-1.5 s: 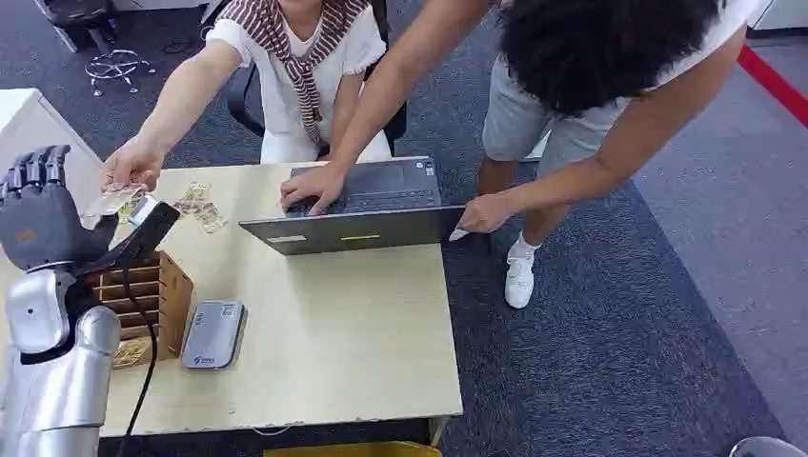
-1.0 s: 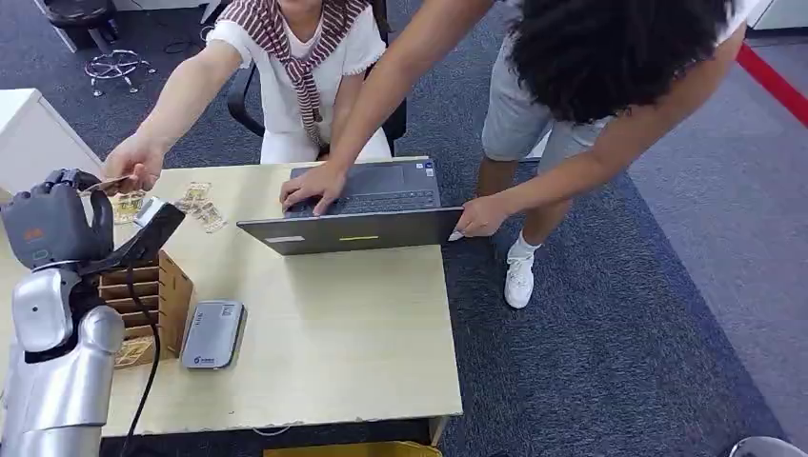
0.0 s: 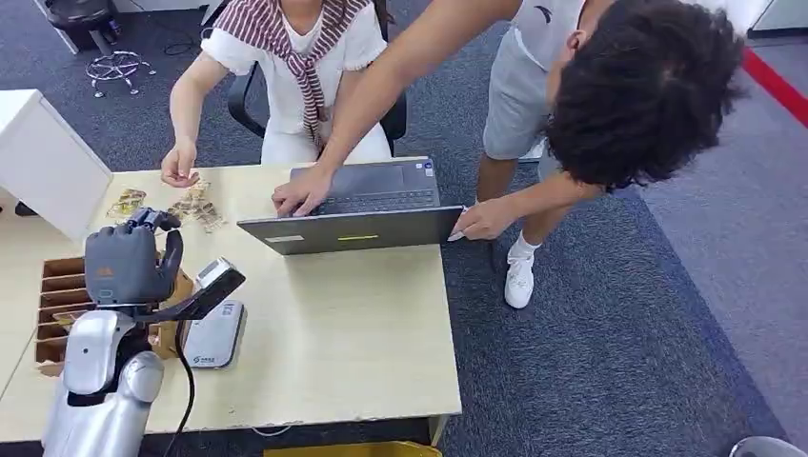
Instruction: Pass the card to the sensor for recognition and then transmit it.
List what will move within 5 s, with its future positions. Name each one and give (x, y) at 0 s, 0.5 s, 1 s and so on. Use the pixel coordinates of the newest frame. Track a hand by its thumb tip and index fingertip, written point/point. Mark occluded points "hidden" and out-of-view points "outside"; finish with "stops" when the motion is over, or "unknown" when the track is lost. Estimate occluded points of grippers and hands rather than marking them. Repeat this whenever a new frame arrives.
pale printed card: (172, 217) (193, 248) (214, 278) (216, 304) (209, 318) (206, 326) (205, 326) (206, 322) (206, 306) (197, 282) (160, 243)
small black device: hidden hidden (482, 261) (502, 236) (519, 216) (523, 216) (492, 232) hidden hidden hidden hidden
robot hand: (174, 231)/(174, 221) (192, 257)/(192, 246) (210, 284)/(210, 271) (210, 307)/(211, 294) (203, 322)/(204, 309) (198, 329)/(201, 317) (196, 331)/(198, 317) (197, 327)/(199, 314) (200, 311)/(203, 299) (198, 287)/(201, 274) (168, 246)/(170, 235)
seated person's left hand (as seen in image): (183, 175)/(192, 183) (235, 168)/(241, 175) (286, 160)/(291, 166) (307, 157)/(311, 163) (307, 157)/(311, 163) (307, 157)/(311, 163) (307, 157)/(311, 163) (307, 157)/(311, 163) (302, 150)/(307, 157) (276, 129)/(283, 136) (231, 123)/(238, 140)
standing person's left hand (as seen in image): (297, 215)/(279, 213) (332, 193)/(317, 199) (368, 171)/(355, 184) (435, 153)/(434, 173) (489, 160)/(496, 178) (502, 173)/(509, 189) (433, 177)/(412, 181) (500, 78)/(489, 93) (515, 20)/(511, 30) outside outside
standing person's right hand (as seen in image): (463, 213)/(454, 231) (470, 220)/(460, 240) (476, 227)/(465, 250) (506, 222)/(495, 242) (527, 213)/(520, 230) (532, 210)/(523, 230) (480, 228)/(482, 245) (552, 184)/(555, 199) (514, 129)/(521, 145) outside outside

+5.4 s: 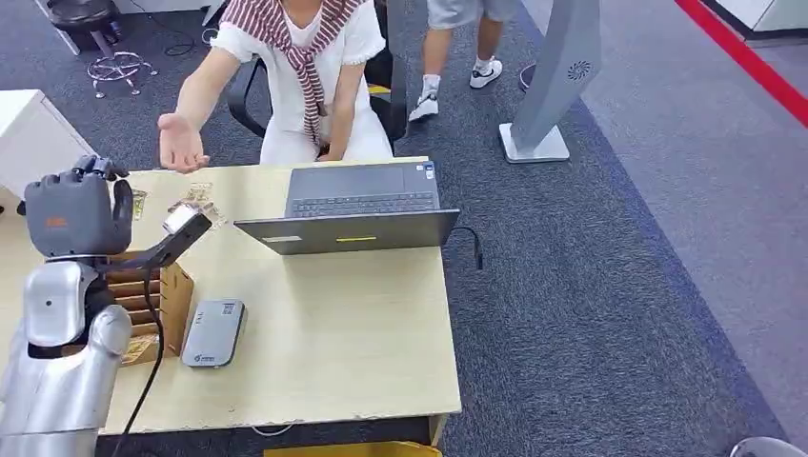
pale printed card: (119, 181) (128, 169) (134, 164) (153, 163) (181, 165) (181, 177) (186, 185) stops
robot hand: (122, 183)/(124, 173) (121, 175)/(121, 163) (132, 184)/(102, 120) (146, 224)/(108, 147) (163, 285)/(131, 221) (182, 360)/(167, 301) (174, 377)/(159, 315) (149, 378)/(124, 313) (131, 370)/(99, 304) (126, 366)/(97, 303) (120, 361)/(101, 316)
seated person's left hand (as seen in image): (159, 122)/(167, 165) (119, 128)/(122, 165) (132, 150)/(120, 168) (152, 159)/(136, 168) (177, 159)/(165, 165) (177, 169)/(163, 171) (209, 150)/(206, 158) (279, 150)/(280, 159) (317, 157)/(317, 163) stops

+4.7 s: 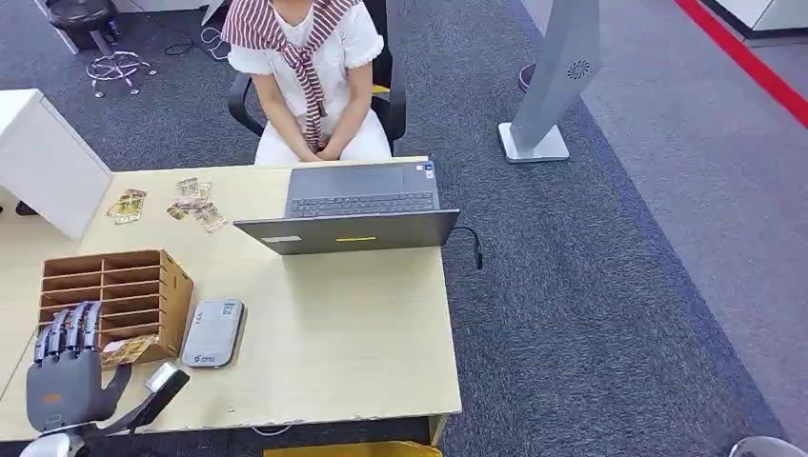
gold printed card: (129, 350) (129, 346) (130, 342) (127, 333) (118, 313) (100, 247) (131, 173) (160, 173) (189, 182) (187, 185) (188, 188)
robot hand: (125, 365)/(97, 303) (117, 358)/(104, 324) (110, 351)/(108, 339) (102, 343)/(102, 332) (92, 321)/(92, 310) (86, 246)/(88, 235) (114, 181)/(114, 165) (132, 194)/(109, 140) (141, 208)/(109, 128) outside outside
seated person's left hand (as seen in image): (317, 157)/(317, 163) (317, 157)/(317, 163) (317, 157)/(317, 163) (309, 152)/(309, 159) (256, 139)/(259, 150) (167, 158)/(174, 178) (119, 163)/(125, 191) (159, 168)/(146, 175) (183, 173)/(168, 179) stops

